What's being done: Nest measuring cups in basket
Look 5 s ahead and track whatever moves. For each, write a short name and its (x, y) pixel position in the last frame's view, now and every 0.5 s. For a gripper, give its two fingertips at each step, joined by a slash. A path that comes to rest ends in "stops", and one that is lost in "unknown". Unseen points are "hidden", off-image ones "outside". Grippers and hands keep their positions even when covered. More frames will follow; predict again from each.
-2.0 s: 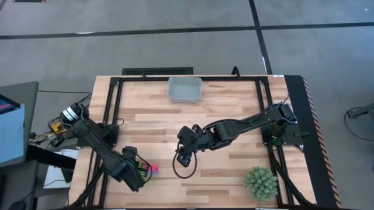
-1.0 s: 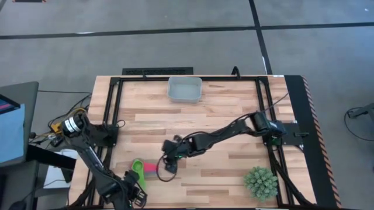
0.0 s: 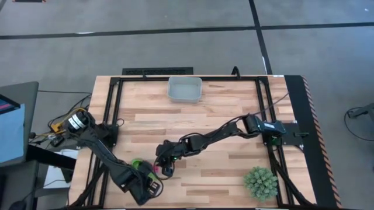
green measuring cup: (143, 169) (144, 167) (145, 164) (145, 164) (145, 164) (147, 164) (150, 163) (153, 162) (155, 160) (157, 149) (172, 130)
pink measuring cup: (144, 166) hidden hidden hidden hidden hidden hidden (155, 162) (156, 160) (158, 149) (173, 130)
teal measuring cup: (144, 169) hidden hidden hidden hidden (147, 164) (151, 163) (155, 162) (157, 160) (159, 149) (174, 129)
robot's left gripper: (147, 182)/(150, 183) (150, 178)/(153, 179) (151, 175)/(153, 177) (131, 165)/(134, 166) (129, 156)/(137, 158) (132, 161)/(142, 164) (137, 155)/(145, 158) (141, 152)/(144, 153) (143, 150)/(146, 151) (150, 141)/(152, 142) (164, 123)/(166, 123)
robot's right gripper: (156, 166)/(156, 161) (157, 170)/(157, 166) (156, 169)/(157, 164) (157, 152)/(160, 147) (166, 143)/(169, 137) (170, 145)/(173, 139) (171, 147)/(174, 141) (170, 144)/(173, 139) (170, 144)/(173, 139) (183, 140)/(185, 135) (196, 126)/(198, 122)

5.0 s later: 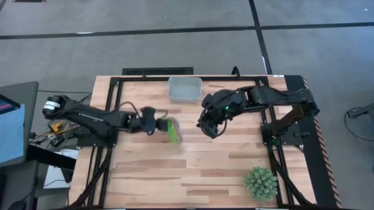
green measuring cup: (172, 130) (172, 105) (174, 86) (182, 87) stops
pink measuring cup: (173, 130) (174, 105) (176, 86) (182, 88) stops
teal measuring cup: (174, 129) (175, 105) (177, 86) (182, 88) stops
robot's left gripper: (164, 123)/(166, 123) (167, 95)/(169, 94) (166, 80)/(169, 80) (177, 79)/(180, 79) (178, 83)/(181, 83) (176, 84)/(181, 84) (173, 80)/(180, 80) (171, 77)/(177, 81) (169, 95)/(171, 97) (159, 114)/(159, 114) (153, 125)/(153, 125)
robot's right gripper: (196, 126)/(198, 122) (201, 114)/(203, 110) (202, 96)/(205, 92) (207, 93)/(210, 90) (208, 94)/(211, 90) (208, 94)/(211, 90) (211, 93)/(214, 90) (225, 90)/(226, 87) (221, 116)/(220, 115) (228, 121)/(228, 121) (235, 116)/(235, 115)

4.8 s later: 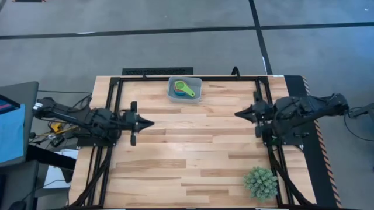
robot's left gripper: (154, 122)/(154, 122) (150, 123)/(150, 123) (148, 121)/(148, 121) (147, 121)/(147, 121) (144, 121)/(144, 121) (147, 126)/(147, 126) stops

